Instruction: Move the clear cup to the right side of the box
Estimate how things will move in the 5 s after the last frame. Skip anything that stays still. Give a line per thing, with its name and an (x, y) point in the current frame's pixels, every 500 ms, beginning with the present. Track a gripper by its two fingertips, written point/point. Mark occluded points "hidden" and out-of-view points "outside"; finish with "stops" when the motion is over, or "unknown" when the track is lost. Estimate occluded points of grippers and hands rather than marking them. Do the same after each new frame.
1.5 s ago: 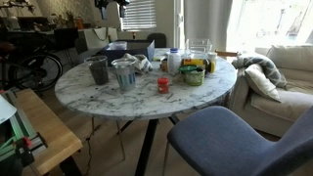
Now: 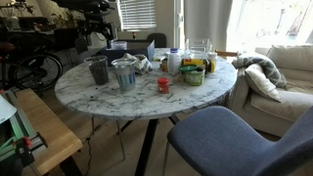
clear plastic cup with dark contents: (98, 70) (98, 70) (98, 70) (98, 70) (98, 70) (100, 70) (100, 60) (98, 45) (100, 34) (107, 25) (113, 17)
gripper: (109, 49)/(91, 46) (109, 52)/(94, 50) (111, 56)/(101, 56) (110, 61)/(103, 61) (109, 64)/(103, 64) (109, 64)/(108, 64) (109, 61)/(108, 60) (107, 43)/(106, 43) (111, 18)/(110, 18) (123, 5)/(122, 5) (123, 5)/(122, 5)

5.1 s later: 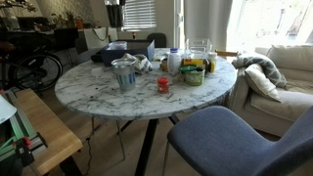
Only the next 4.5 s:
clear plastic cup with dark contents: (115, 15) (121, 18) (144, 24) (159, 35) (164, 44) (166, 51) stops
gripper: (123, 6)/(122, 6) (127, 13)/(127, 13) (148, 19)/(148, 19) (162, 30)/(162, 30) (167, 42)/(166, 41) (169, 50)/(168, 50) (169, 50)/(168, 48) (166, 46)/(163, 42) (172, 19)/(163, 18) outside

